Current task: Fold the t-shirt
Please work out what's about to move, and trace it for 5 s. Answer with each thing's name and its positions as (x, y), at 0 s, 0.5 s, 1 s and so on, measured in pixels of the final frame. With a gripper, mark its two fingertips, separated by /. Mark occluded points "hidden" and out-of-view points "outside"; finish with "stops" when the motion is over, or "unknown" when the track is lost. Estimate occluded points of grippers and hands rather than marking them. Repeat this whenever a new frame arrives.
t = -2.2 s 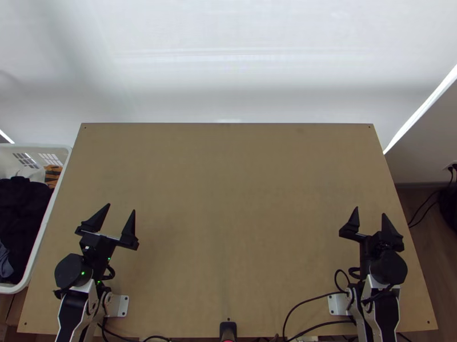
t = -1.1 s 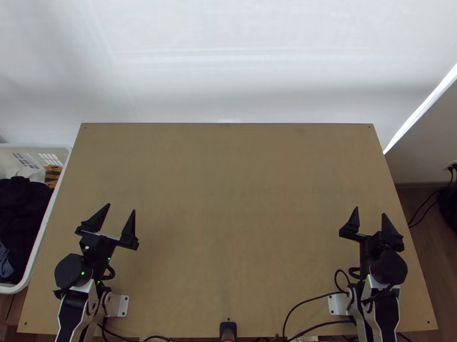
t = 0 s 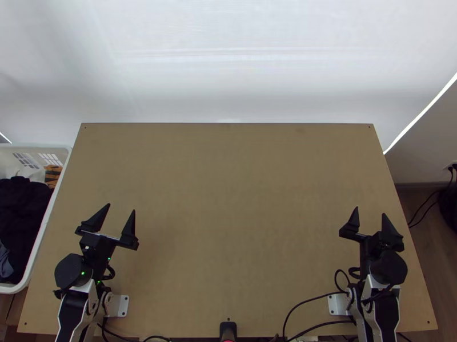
robot's left gripper: (124, 206)/(124, 206) (124, 206)/(124, 206) (124, 206)/(124, 206) (124, 206)/(124, 206) (124, 206)/(124, 206) (124, 206)/(124, 206) (124, 206)/(124, 206) (120, 206)/(120, 206) (108, 196)/(108, 196) (18, 144)/(18, 144) outside

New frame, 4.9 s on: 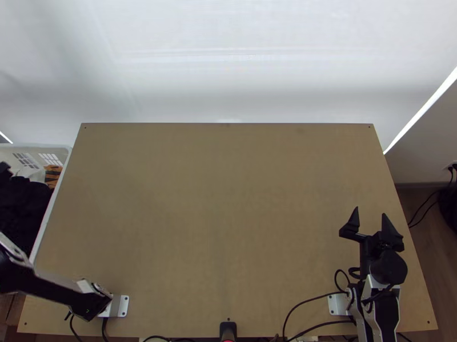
black t-shirt: (20, 219) (20, 219) (41, 206) (75, 183) (109, 160) (149, 168) (175, 183) (191, 188) (207, 193) stops
robot's left gripper: outside (1, 196)/(1, 196) (8, 198)/(8, 198) outside (31, 72)/(31, 72) (173, 158)/(173, 158) (204, 157)/(204, 157) (232, 150)/(232, 150) (112, 143)/(112, 143) (105, 198)/(105, 198) (106, 213)/(106, 213)
robot's right gripper: (372, 209)/(372, 209) (372, 209)/(372, 209) (372, 209)/(372, 209) (372, 209)/(372, 209) (372, 209)/(372, 209) (372, 209)/(372, 209) (372, 209)/(372, 209) (372, 209)/(372, 209) (372, 209)/(372, 209) (372, 209)/(372, 209) (362, 208)/(362, 208)

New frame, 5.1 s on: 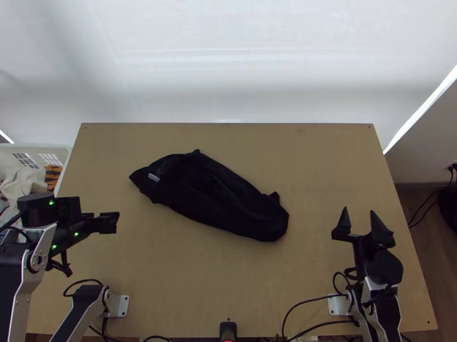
black t-shirt: (211, 194) (211, 194) (211, 194) (211, 194) (211, 194) (211, 193) (238, 173) (256, 175) stops
robot's left gripper: (107, 213)/(107, 213) (117, 204)/(117, 204) (129, 196)/(129, 196) (126, 194)/(126, 194) (123, 194)/(123, 194) (122, 193)/(122, 193) (121, 192)/(121, 192) (161, 188)/(161, 188) (219, 190)/(219, 190) (245, 180)/(245, 180) (253, 180)/(253, 180)
robot's right gripper: (360, 208)/(360, 208) (371, 199)/(371, 199) (317, 196)/(317, 196) (287, 207)/(287, 207) (280, 201)/(280, 201) (279, 201)/(279, 201) (309, 121)/(309, 121) (307, 129)/(307, 129) (309, 132)/(309, 132) stops

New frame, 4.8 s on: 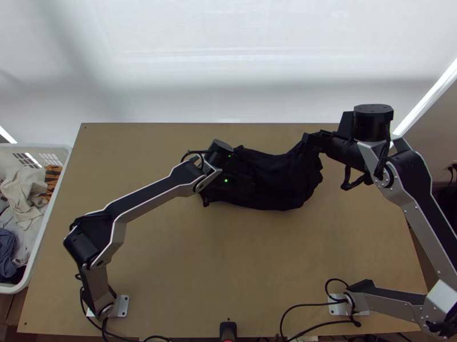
black t-shirt: (258, 177) (258, 177) (258, 177) (258, 177) (258, 177) (258, 177) (258, 177) (252, 165) (234, 134) (250, 112) (270, 141)
robot's left gripper: (251, 184)/(251, 184) (259, 174)/(259, 174) (257, 176)/(257, 176) (260, 177)/(260, 177) (254, 177)/(254, 177) (251, 174)/(251, 174) (254, 175)/(254, 175) (234, 153)/(234, 153) (134, 52)/(134, 52) (104, 42)/(104, 42) (50, 84)/(50, 84)
robot's right gripper: (309, 133)/(309, 133) (307, 134)/(307, 134) (306, 135)/(306, 135) (306, 135)/(306, 135) (305, 135)/(305, 135) (305, 135)/(305, 135) (305, 135)/(305, 135) (314, 131)/(314, 131) (347, 108)/(347, 108) (398, 56)/(398, 56) (442, 84)/(442, 84)

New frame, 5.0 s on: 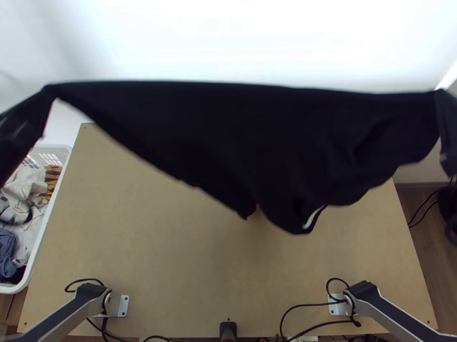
black t-shirt: (270, 141) (233, 198) (220, 214) (223, 202) (224, 205) (224, 205) (224, 205) (224, 205) (224, 204) (224, 204) (219, 180)
robot's left gripper: (50, 84)/(50, 84) (95, 158)/(95, 158) (126, 159)/(126, 159) (140, 145)/(140, 145) (147, 148)/(147, 148) (148, 148)/(148, 148) (148, 146)/(148, 146) (147, 146)/(147, 146) (145, 144)/(145, 144) (145, 144)/(145, 144) (124, 117)/(124, 117)
robot's right gripper: (442, 84)/(442, 84) (333, 163)/(333, 163) (302, 155)/(302, 155) (292, 134)/(292, 134) (293, 130)/(293, 130) (301, 161)/(301, 161) (295, 181)/(295, 181) (290, 184)/(290, 184) (287, 185)/(287, 185) (288, 185)/(288, 185) (314, 116)/(314, 116)

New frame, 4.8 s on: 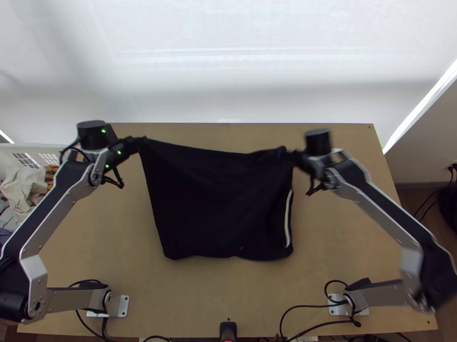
black t-shirt: (220, 202) (218, 147) (207, 66) (221, 144) (235, 222) (237, 232) (232, 203) (230, 198) stops
robot's left gripper: (139, 138)/(139, 138) (84, 90)/(105, 77) (18, 24)/(18, 24) outside (87, 206)/(114, 198) (117, 179)/(142, 171) (117, 146)/(140, 136) (124, 139)/(124, 139) (131, 199)/(131, 199) (144, 224)/(144, 224) (156, 240)/(156, 240)
robot's right gripper: (294, 152)/(294, 152) (328, 87)/(328, 87) (377, 23)/(377, 23) outside (346, 181)/(346, 181) (324, 156)/(324, 156) (313, 127)/(313, 127) (317, 124)/(317, 124) (341, 160)/(341, 160) (338, 174)/(338, 174) (339, 177)/(339, 177)

